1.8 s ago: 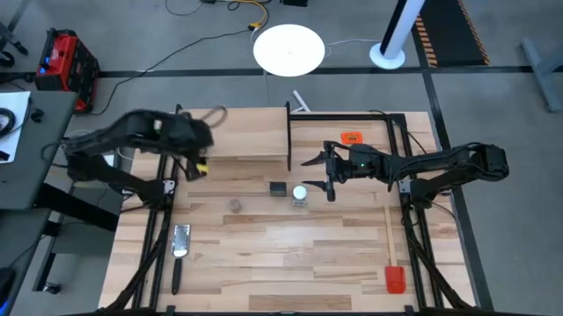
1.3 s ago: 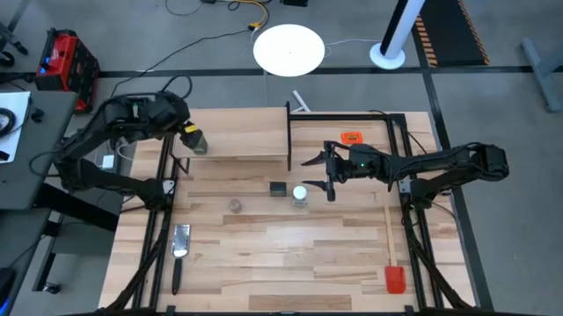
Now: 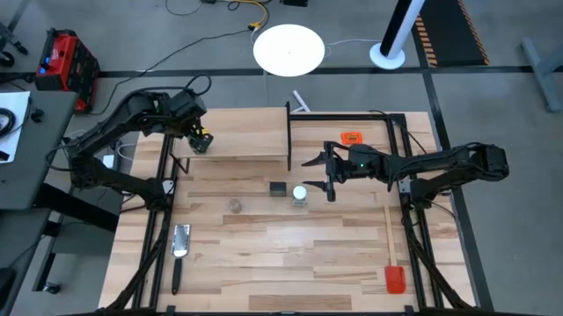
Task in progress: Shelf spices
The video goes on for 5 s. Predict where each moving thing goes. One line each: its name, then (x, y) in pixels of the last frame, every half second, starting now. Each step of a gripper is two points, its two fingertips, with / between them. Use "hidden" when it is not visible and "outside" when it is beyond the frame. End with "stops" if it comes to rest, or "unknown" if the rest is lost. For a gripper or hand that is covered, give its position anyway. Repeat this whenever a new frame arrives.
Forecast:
robot's left gripper: (189, 125)/(202, 135) (188, 125)/(201, 135) (180, 135)/(193, 145) (187, 135)/(200, 144) (188, 131)/(201, 140) (192, 130)/(205, 140) (193, 131)/(205, 141) (194, 132)/(203, 140) stops

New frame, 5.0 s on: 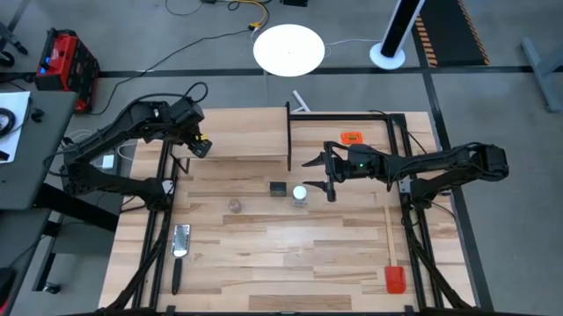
robot's left gripper: (191, 134)/(200, 141) (191, 135)/(201, 142) (198, 153)/(207, 159) (208, 174)/(217, 181) (207, 180)/(217, 186) (198, 187)/(207, 193) (197, 189)/(206, 194) (196, 189)/(208, 195) (198, 182)/(210, 190) (225, 155)/(234, 170) (257, 171)/(257, 190)
robot's right gripper: (302, 182)/(302, 166) (302, 181)/(302, 165) (302, 179)/(301, 163) (303, 183)/(302, 168) (305, 194)/(303, 179) (306, 192)/(305, 177) (307, 193)/(306, 177) (307, 193)/(306, 178) (307, 193)/(306, 178) (305, 203)/(301, 186) (335, 199)/(330, 178)

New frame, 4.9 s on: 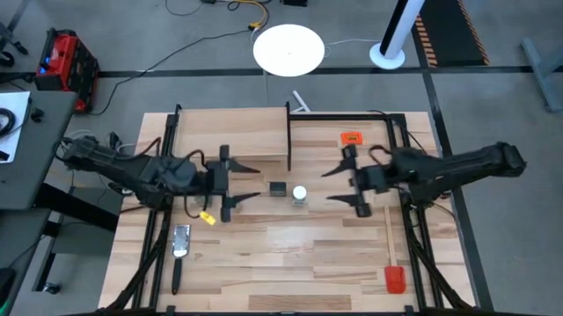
robot's left gripper: (260, 174)/(261, 194) (232, 160)/(233, 177) (213, 160)/(214, 174) (209, 170)/(207, 185) (218, 182)/(215, 196) (222, 187)/(220, 201) (224, 183)/(224, 198) stops
robot's right gripper: (324, 198)/(319, 178) (365, 193)/(360, 172) (380, 192)/(375, 172) (380, 196)/(374, 177) (374, 195)/(369, 178) (360, 202)/(356, 186) (354, 204)/(351, 187) stops

